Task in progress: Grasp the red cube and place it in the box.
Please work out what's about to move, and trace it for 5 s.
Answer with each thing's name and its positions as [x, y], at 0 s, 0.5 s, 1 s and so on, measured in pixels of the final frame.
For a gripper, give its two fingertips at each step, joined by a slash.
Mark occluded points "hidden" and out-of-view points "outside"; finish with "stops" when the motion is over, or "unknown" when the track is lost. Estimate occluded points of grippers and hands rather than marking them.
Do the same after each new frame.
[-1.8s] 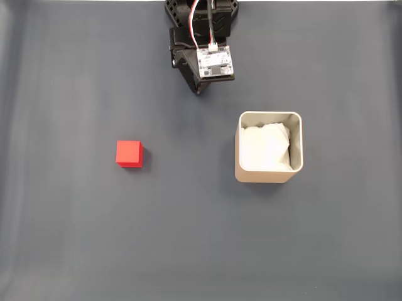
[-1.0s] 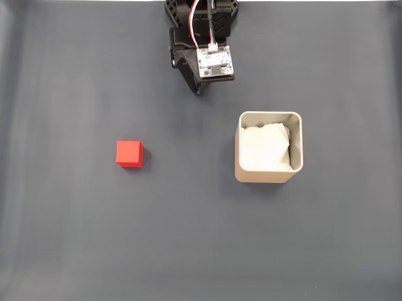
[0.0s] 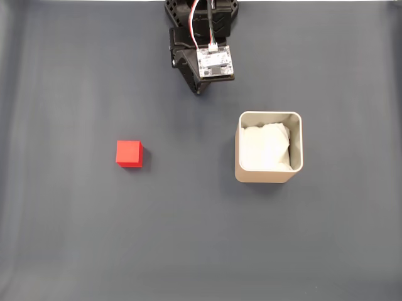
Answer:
black robot gripper: [196, 93]/[200, 94] [196, 93]/[200, 94] [198, 93]/[201, 93] [198, 111]/[202, 112] [194, 119]/[199, 119] [175, 124]/[180, 125] [144, 128]/[152, 131] [120, 130]/[138, 136] [111, 133]/[148, 140] [107, 138]/[165, 142] [106, 143]/[176, 146]

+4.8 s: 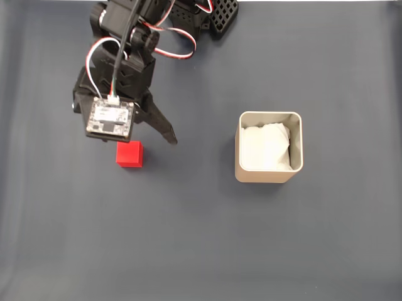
red cube: [129, 154] [129, 154] [129, 154] [129, 154] [129, 154] [129, 154] [129, 153] [134, 149] [162, 130] [191, 110] [225, 101]
black robot gripper: [105, 140]/[176, 144] [107, 147]/[177, 150] [109, 153]/[178, 157] [111, 157]/[179, 161] [114, 156]/[180, 160] [115, 154]/[174, 159] [115, 154]/[146, 162] [120, 151]/[149, 159] [148, 135]/[179, 140] [175, 120]/[210, 121] [210, 114]/[245, 110]

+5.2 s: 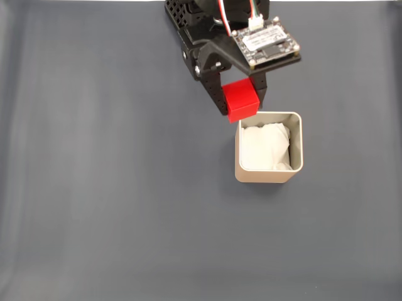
red cube: [241, 100] [261, 110] [266, 125] [273, 127] [279, 127] [275, 135] [263, 147] [256, 150] stops
black robot gripper: [225, 115]/[260, 108] [245, 127]/[279, 115] [251, 142]/[286, 126] [258, 143]/[292, 126] [264, 143]/[298, 126] [265, 144]/[303, 126] [265, 144]/[316, 118] [261, 145]/[322, 112] [244, 146]/[289, 125] [201, 146]/[207, 146] [188, 129]/[194, 130]

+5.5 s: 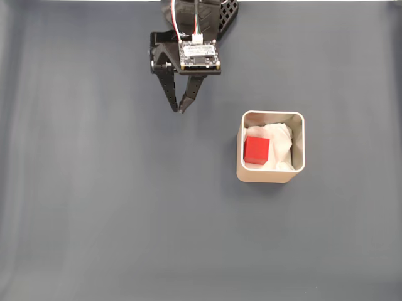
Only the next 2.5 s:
black robot gripper: [176, 112]/[182, 114] [180, 110]/[185, 111] [192, 107]/[196, 108] [195, 100]/[199, 102] [198, 94]/[202, 95] [197, 93]/[201, 94]

